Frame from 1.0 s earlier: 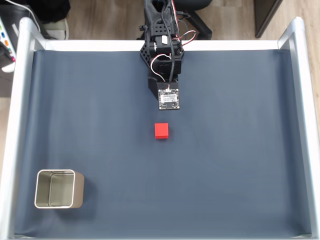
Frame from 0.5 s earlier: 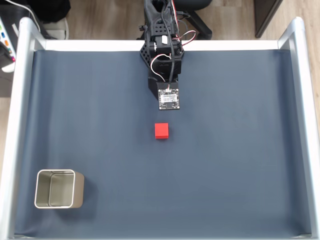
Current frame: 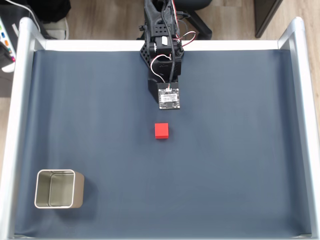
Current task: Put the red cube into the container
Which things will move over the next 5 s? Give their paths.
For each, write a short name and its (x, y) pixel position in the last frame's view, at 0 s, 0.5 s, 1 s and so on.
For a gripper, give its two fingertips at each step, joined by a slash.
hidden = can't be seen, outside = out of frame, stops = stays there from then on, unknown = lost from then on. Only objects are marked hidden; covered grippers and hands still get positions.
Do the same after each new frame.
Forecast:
red cube: (162, 131) (162, 131) hidden hidden hidden hidden hidden hidden (139, 135) (97, 146) (73, 162)
gripper: (161, 106)/(161, 106) (164, 121)/(164, 121) (161, 119)/(162, 119) (152, 123)/(170, 124) (151, 128)/(169, 130) (150, 134)/(169, 136) (152, 136)/(167, 137) (152, 137)/(161, 138) (133, 136)/(142, 138) (92, 147)/(101, 153) (68, 167)/(76, 174)

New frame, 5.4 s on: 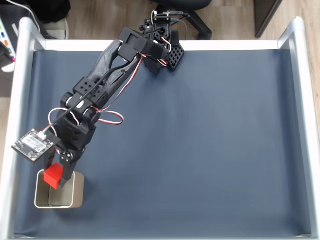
red cube: (54, 175) (49, 182) (49, 186) (65, 195) stops
gripper: (51, 174)/(59, 181) (44, 182)/(51, 188) (46, 185)/(52, 192) (47, 186)/(57, 197) (48, 188)/(60, 200) (54, 189)/(55, 189) (121, 178)/(121, 178) (164, 136)/(164, 136) (162, 125)/(162, 125) (160, 108)/(160, 108) (160, 101)/(160, 101)

